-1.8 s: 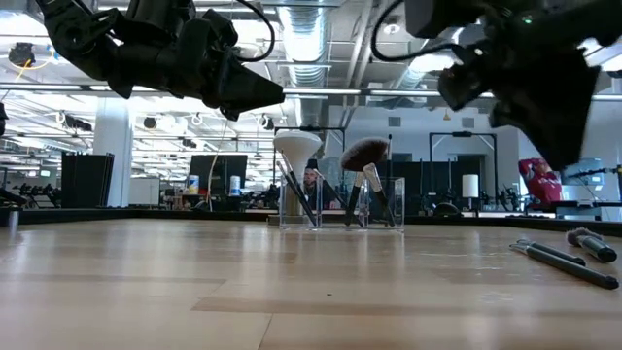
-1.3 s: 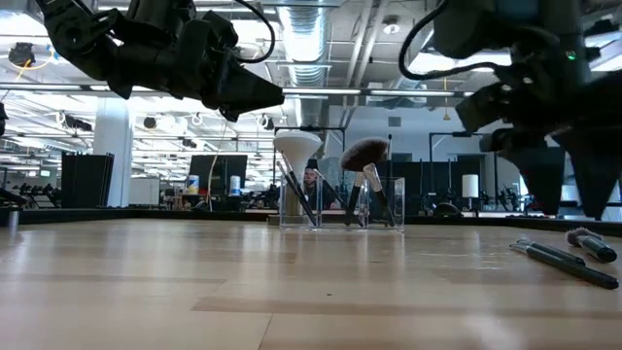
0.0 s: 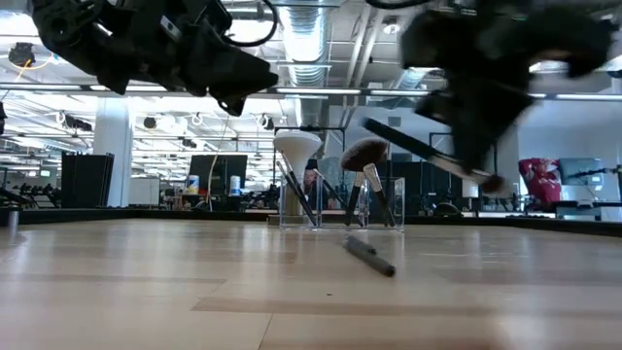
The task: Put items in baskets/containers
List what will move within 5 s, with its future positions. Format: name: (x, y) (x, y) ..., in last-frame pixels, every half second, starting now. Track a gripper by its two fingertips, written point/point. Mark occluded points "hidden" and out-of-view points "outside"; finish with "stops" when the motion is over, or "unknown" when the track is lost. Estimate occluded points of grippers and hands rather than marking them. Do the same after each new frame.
small fluffy makeup brush: (432, 156) (444, 189) (474, 217) (492, 227) (494, 227) (494, 227) (494, 227) (494, 227) (492, 227) (462, 211) (432, 122)
slim eyeshadow brush: (362, 245) (321, 244) (306, 244) stops
slim angled makeup brush: (369, 259) (323, 257) (306, 257) stops
robot's left gripper: (276, 79)/(268, 70) (277, 83)/(268, 72) (274, 95)/(266, 85) (267, 109)/(260, 101) (268, 109)/(261, 101) (269, 106)/(262, 98) (268, 108)/(261, 99) (267, 107)/(261, 98) (268, 105)/(262, 95) (264, 86)/(255, 74) (267, 72)/(257, 58)
robot's right gripper: (462, 174)/(459, 175) (427, 125)/(426, 124) (403, 120)/(402, 120) (447, 89)/(447, 89) (459, 152)/(461, 152) (473, 205)/(484, 202) (476, 239)/(487, 234) (474, 239)/(484, 238) (477, 239)/(482, 239) (446, 214)/(449, 215) (414, 119)/(415, 122)

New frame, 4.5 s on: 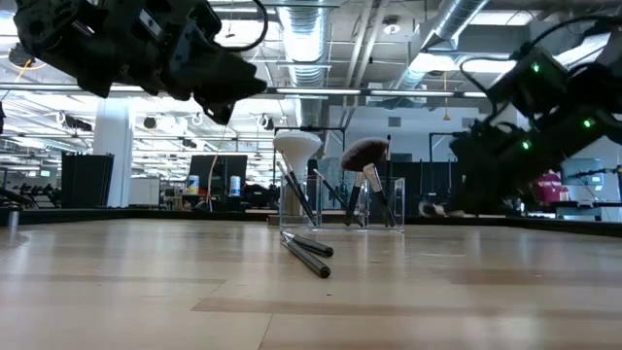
small fluffy makeup brush: (462, 211) (432, 122) (354, 47) (323, 38) (306, 33) (308, 32) (310, 32) (307, 54) (306, 96) (303, 104) (298, 112)
robot's left gripper: (264, 86)/(255, 74) (267, 72)/(257, 58) (279, 55)/(274, 44) (277, 35)/(270, 26) (272, 10)/(262, 2) (270, 7)/(264, 2) (269, 6)/(269, 6) (280, 36)/(280, 36) (280, 83)/(280, 82) (279, 98)/(279, 98) (270, 98)/(270, 97)
robot's right gripper: (446, 214)/(449, 215) (414, 119)/(415, 122) (332, 37)/(332, 43) (275, 16)/(276, 24) (275, 17)/(275, 24) (275, 12)/(275, 20) (276, 15)/(276, 29) (280, 51)/(283, 65) (296, 125)/(301, 132) (307, 154)/(313, 160) (312, 163)/(317, 169)

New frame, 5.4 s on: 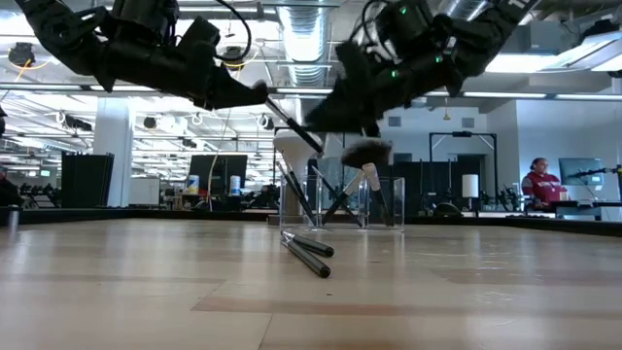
small fluffy makeup brush: (288, 119) (276, 137) (287, 157) (290, 176) (291, 184) stops
slim eyeshadow brush: (308, 244) (308, 244) (308, 244) (308, 244) (308, 244) (308, 244) (318, 243) (335, 241) (352, 240) (361, 240) (364, 240)
robot's left gripper: (263, 101)/(263, 101) (254, 116)/(254, 116) (267, 137)/(267, 137) (273, 140)/(274, 140) (274, 74)/(274, 71) (265, 72)/(262, 68) stops
robot's right gripper: (305, 123)/(310, 131) (313, 69)/(316, 80) (314, 73)/(318, 82) (314, 73)/(318, 83) (309, 51)/(311, 64) (321, 144)/(330, 157) (277, 217)/(290, 219) (305, 244)/(315, 244) (314, 252)/(320, 250) (318, 238)/(323, 236) (316, 217)/(321, 218)

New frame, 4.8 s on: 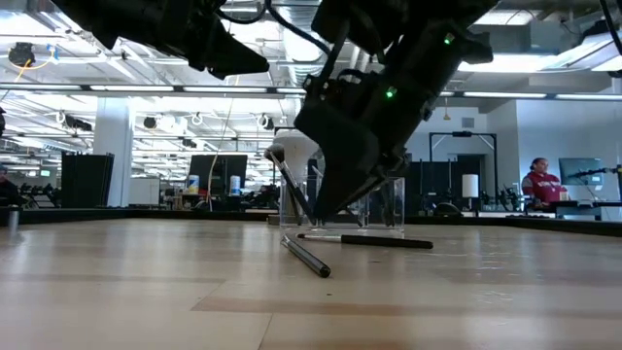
slim eyeshadow brush: (364, 240) (364, 240) (364, 240) (364, 240) (364, 240) (364, 240) (364, 240) (362, 239) (355, 235) (352, 231) (361, 231)
robot's left gripper: (266, 68)/(264, 65) (266, 67)/(264, 64) (267, 66)/(265, 62) (267, 64)/(265, 61) (268, 64)/(265, 61) (268, 63)/(266, 60) (267, 64)/(265, 61) (267, 64)/(265, 60) (252, 139)/(242, 134) (269, 214)/(261, 215) (279, 200)/(273, 201)
robot's right gripper: (316, 215)/(321, 214) (339, 163)/(342, 165) (360, 151)/(361, 153) (418, 70)/(419, 71) (353, 115)/(354, 117) (324, 137)/(327, 142) (328, 222)/(337, 223) (327, 251)/(332, 251) (309, 233)/(310, 234) (294, 218)/(295, 218) (308, 173)/(309, 173)

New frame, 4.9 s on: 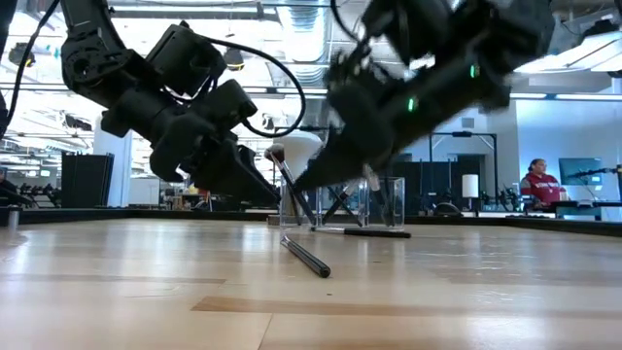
small fluffy makeup brush: (291, 184) (291, 184) (291, 184) (291, 184) (280, 178) (277, 178) stops
slim eyeshadow brush: (361, 231) (363, 230) (363, 230) (359, 230) (356, 230) (375, 233) (403, 237) (417, 238) (415, 238) (414, 237) (377, 237)
clear acrylic brush organizer: (342, 203) (342, 203) (342, 203) (342, 203) (329, 203) (323, 203) stops
large powder brush: (355, 182) (355, 182) (355, 182) (355, 182) (341, 182) stops
robot's left gripper: (278, 201)/(272, 202) (280, 198)/(275, 199) (281, 197)/(276, 198) (283, 194)/(277, 195) (283, 194)/(278, 194) (284, 193)/(279, 194) (283, 193)/(284, 195) (292, 111)/(289, 105) (290, 94)/(287, 84) (290, 91)/(287, 79) (293, 165)/(290, 159)
robot's right gripper: (293, 191)/(293, 191) (384, 204)/(391, 202) (384, 225)/(389, 216) (368, 233)/(371, 226) (358, 233)/(359, 231) (335, 177)/(335, 175) (364, 135)/(362, 137) (415, 206)/(406, 204) (424, 245)/(413, 242) (415, 264)/(409, 261) (361, 244)/(360, 243)

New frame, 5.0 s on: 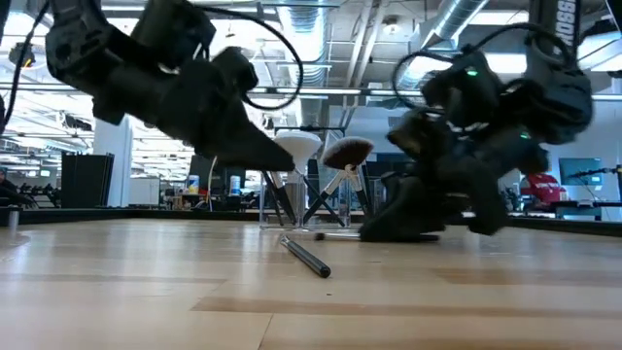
slim eyeshadow brush: (377, 237) (338, 221) (335, 218) (332, 212) (330, 206) (327, 201) (303, 167) (280, 132) (287, 148) (295, 164) (302, 180)
robot's left gripper: (293, 165)/(290, 159) (290, 219)/(287, 218) (298, 199)/(296, 200) (298, 199)/(296, 199) (296, 202)/(294, 203) (296, 202)/(295, 203) (297, 202)/(297, 202) (243, 131)/(242, 131) (237, 107)/(237, 107) (272, 133)/(271, 134) (283, 145)/(276, 150)
robot's right gripper: (361, 244)/(360, 243) (317, 221)/(317, 221) (323, 229)/(322, 229) (315, 216)/(314, 216) (308, 203)/(308, 203) stops

